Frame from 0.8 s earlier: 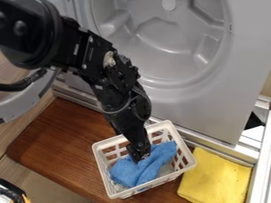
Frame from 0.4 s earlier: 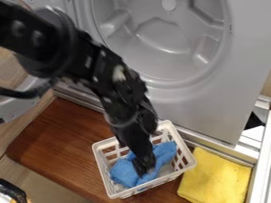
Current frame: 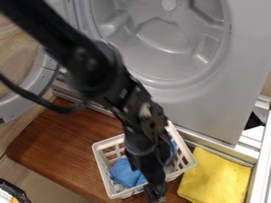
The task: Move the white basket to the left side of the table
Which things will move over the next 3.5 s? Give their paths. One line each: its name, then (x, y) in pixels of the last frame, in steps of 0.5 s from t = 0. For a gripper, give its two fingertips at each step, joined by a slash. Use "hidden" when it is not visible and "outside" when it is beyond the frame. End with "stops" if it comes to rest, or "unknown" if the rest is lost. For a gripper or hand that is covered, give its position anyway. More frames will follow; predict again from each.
white plastic basket: (143, 160) (143, 160) (144, 158) (131, 159) (100, 150) (70, 141) (65, 141) (66, 143)
blue cloth: (143, 164) (143, 164) (143, 162) (131, 163) (102, 155) (72, 147) (67, 147) (69, 149)
black robot gripper: (151, 200)/(134, 170) (148, 195)/(137, 177) (147, 189)/(141, 180) (135, 178)/(130, 171) (108, 168)/(104, 160) (82, 157)/(77, 149) (81, 157)/(70, 147) (88, 156)/(66, 139)

